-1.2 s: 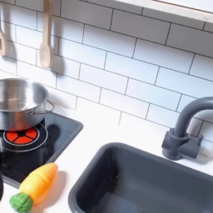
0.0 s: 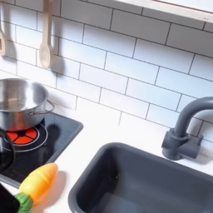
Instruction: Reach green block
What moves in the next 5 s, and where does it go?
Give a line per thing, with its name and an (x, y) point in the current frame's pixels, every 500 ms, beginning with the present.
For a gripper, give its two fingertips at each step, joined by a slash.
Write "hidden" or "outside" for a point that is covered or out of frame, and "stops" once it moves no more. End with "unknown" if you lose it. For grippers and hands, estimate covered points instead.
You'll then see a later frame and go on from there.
gripper: outside outside outside outside outside outside outside outside outside outside outside/(1, 154)

